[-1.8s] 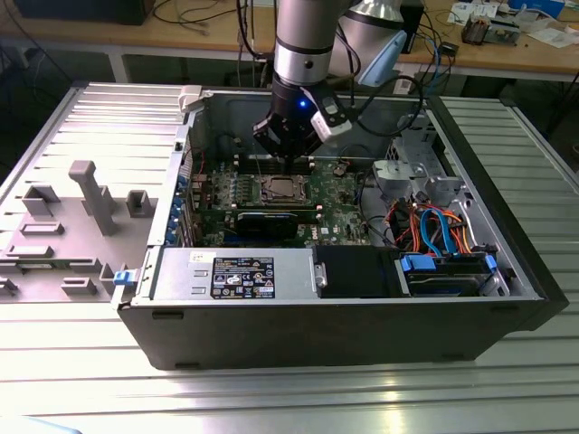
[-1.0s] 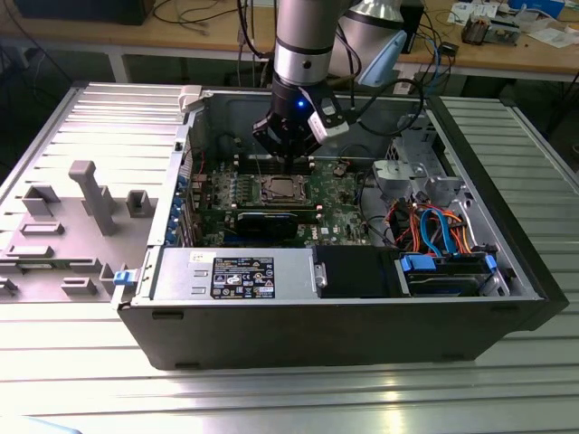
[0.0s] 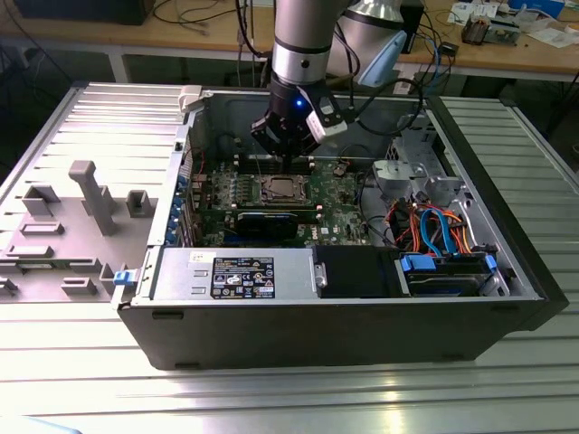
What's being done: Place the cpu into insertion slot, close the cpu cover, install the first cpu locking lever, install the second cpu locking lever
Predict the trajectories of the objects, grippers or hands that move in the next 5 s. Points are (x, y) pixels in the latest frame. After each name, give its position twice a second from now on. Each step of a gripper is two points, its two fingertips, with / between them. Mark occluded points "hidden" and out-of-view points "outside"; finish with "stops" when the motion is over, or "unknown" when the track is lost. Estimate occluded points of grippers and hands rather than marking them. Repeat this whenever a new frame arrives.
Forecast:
gripper: (286, 172)/(286, 172) (286, 170)/(285, 170) (286, 170)/(285, 170) (285, 170)/(284, 170) (285, 169)/(284, 169) (283, 169)/(282, 169) (282, 169)/(281, 169) (279, 169)/(279, 169) (277, 169)/(277, 169) stops

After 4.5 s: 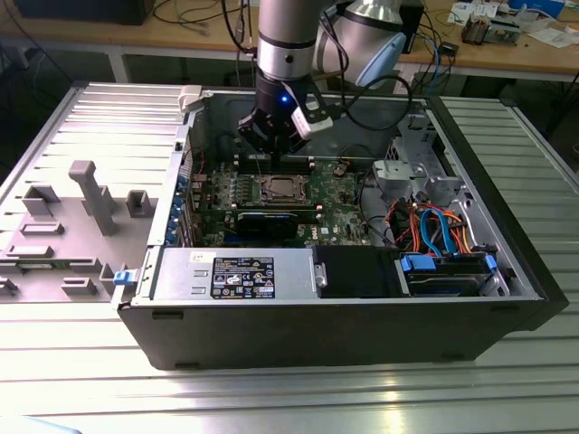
gripper: (275, 169)/(274, 169) (273, 169)/(273, 169) (270, 169)/(270, 169) (270, 169)/(270, 169) (270, 168)/(270, 168) (270, 167)/(270, 167) (270, 166)/(270, 166) (270, 166)/(269, 166) (267, 165)/(267, 165) (264, 165)/(264, 165) (261, 165)/(261, 165)

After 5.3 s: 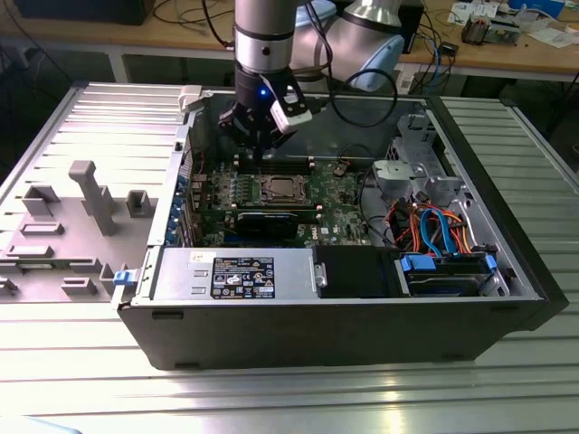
gripper: (260, 165)/(259, 165) (257, 164)/(256, 164) (256, 164)/(255, 164) (253, 163)/(253, 163) (251, 162)/(251, 162) (250, 159)/(250, 159) (249, 157)/(249, 157) (248, 155)/(248, 155) stops

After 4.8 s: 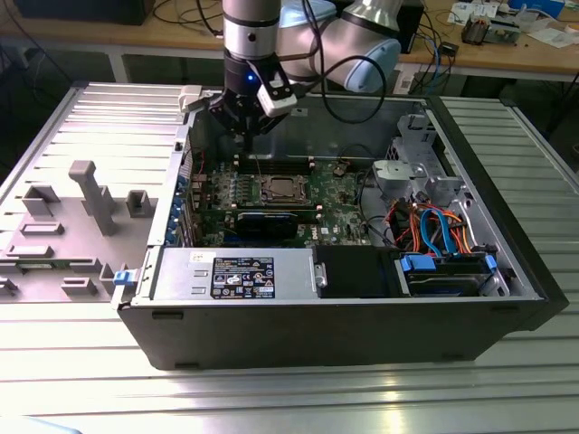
metal cpu locking lever: (258, 165) (259, 165) (260, 165) (261, 165) (262, 165) (270, 165) (278, 166) stops
gripper: (248, 151)/(248, 151) (251, 151)/(251, 151) (254, 151)/(254, 151) (257, 151)/(257, 151) (259, 151)/(259, 151) (262, 151)/(262, 151) (266, 151)/(266, 151) (270, 151)/(270, 151) (274, 151)/(274, 151) (278, 151)/(278, 151) (281, 152)/(281, 151)

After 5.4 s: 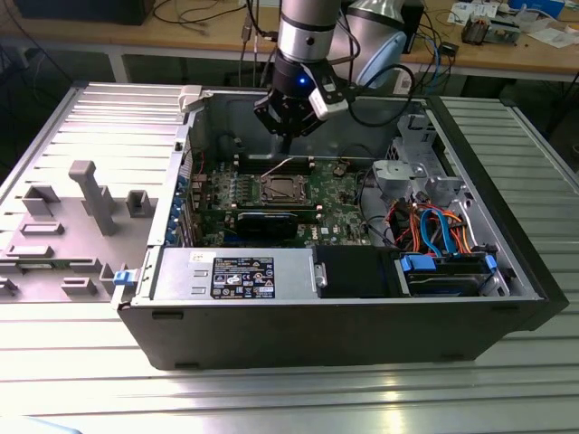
gripper: (285, 152)/(285, 152) (290, 152)/(290, 152) (295, 152)/(294, 152) (299, 152)/(299, 152) (303, 152)/(303, 152) (308, 152)/(308, 152) (312, 152)/(312, 152) (316, 152)/(316, 152) stops

